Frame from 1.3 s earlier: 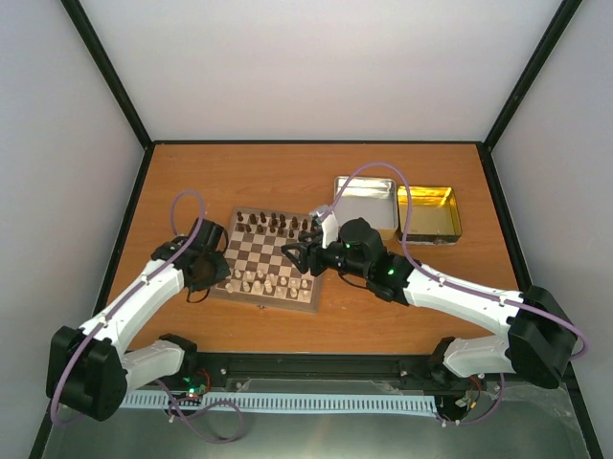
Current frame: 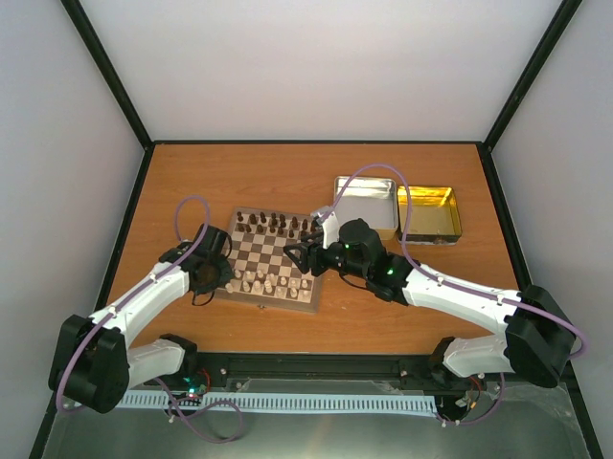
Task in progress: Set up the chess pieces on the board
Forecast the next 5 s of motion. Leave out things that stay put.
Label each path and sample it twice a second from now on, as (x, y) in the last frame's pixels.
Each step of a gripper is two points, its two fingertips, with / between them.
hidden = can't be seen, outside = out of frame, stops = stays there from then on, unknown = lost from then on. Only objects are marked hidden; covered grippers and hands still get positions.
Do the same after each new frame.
robot's left gripper: (217, 279)/(221, 277) (216, 283)/(223, 279) (216, 275)/(222, 272) (223, 286)/(224, 286) (228, 287)/(229, 287) (233, 298)/(234, 297) (234, 289)/(236, 288) (226, 283)/(233, 279) (187, 243)/(219, 235) (126, 232)/(168, 227) (101, 237)/(146, 231)
robot's right gripper: (285, 249)/(301, 240) (285, 250)/(301, 241) (285, 249)/(301, 241) (285, 249)/(301, 241) (285, 249)/(302, 240) (287, 250)/(303, 242) (287, 250)/(303, 242) (293, 249)/(310, 241) (364, 240)/(396, 238) (449, 229)/(493, 233) (478, 234)/(523, 242)

